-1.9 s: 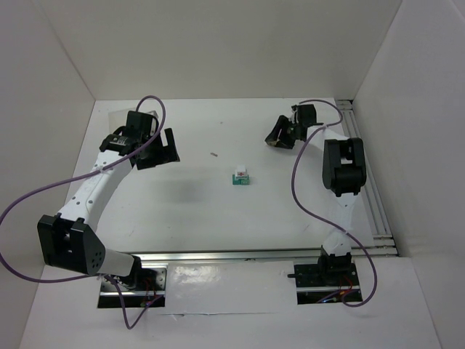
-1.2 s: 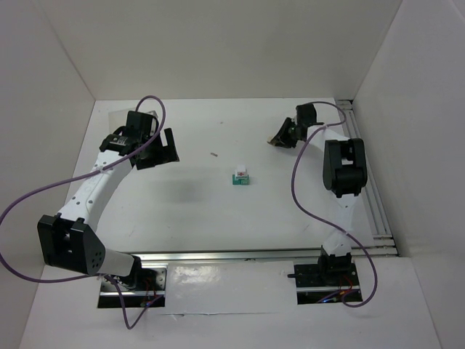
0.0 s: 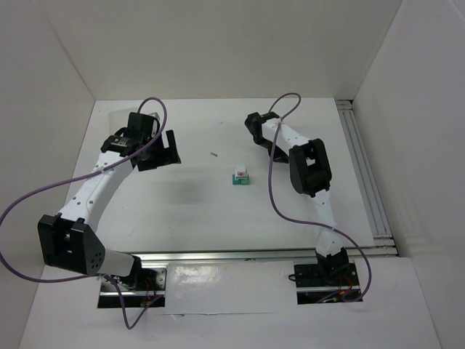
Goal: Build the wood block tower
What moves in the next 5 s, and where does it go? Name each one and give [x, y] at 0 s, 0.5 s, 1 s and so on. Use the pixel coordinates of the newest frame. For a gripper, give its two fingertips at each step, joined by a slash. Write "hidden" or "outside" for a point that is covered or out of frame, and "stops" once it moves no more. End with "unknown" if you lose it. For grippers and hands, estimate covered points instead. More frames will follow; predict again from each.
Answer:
robot's right gripper: [289, 162]/[294, 160] [278, 160]/[286, 156] [280, 157]/[284, 154] [295, 164]/[298, 162] [289, 163]/[296, 158] [282, 153]/[299, 152] [284, 156]/[303, 162] [283, 159]/[299, 164] stops

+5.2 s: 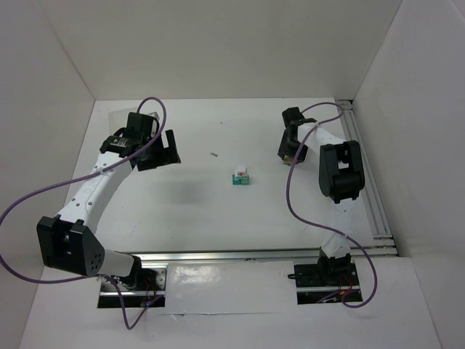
natural wood arched block: [288, 160] [288, 160] [280, 146] [258, 144] [244, 159] [241, 165] stops
robot's right gripper: [284, 159]/[297, 163] [285, 161]/[295, 163] [282, 153]/[292, 155] [249, 145]/[260, 145] [240, 159]/[251, 158] [236, 165]/[247, 164] stops

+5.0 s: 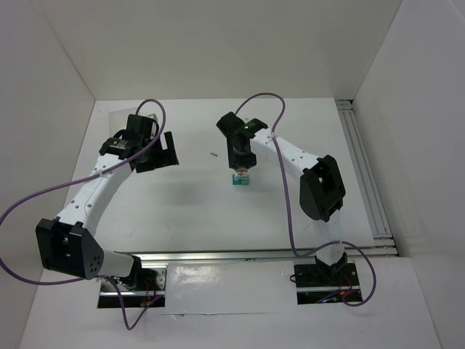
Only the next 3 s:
robot's right gripper: [236, 168]/[247, 167] [235, 168]/[248, 167] [235, 168]/[248, 167] [230, 166]/[250, 164] [231, 160]/[252, 159] [246, 143]/[269, 143] [298, 144]/[320, 156]

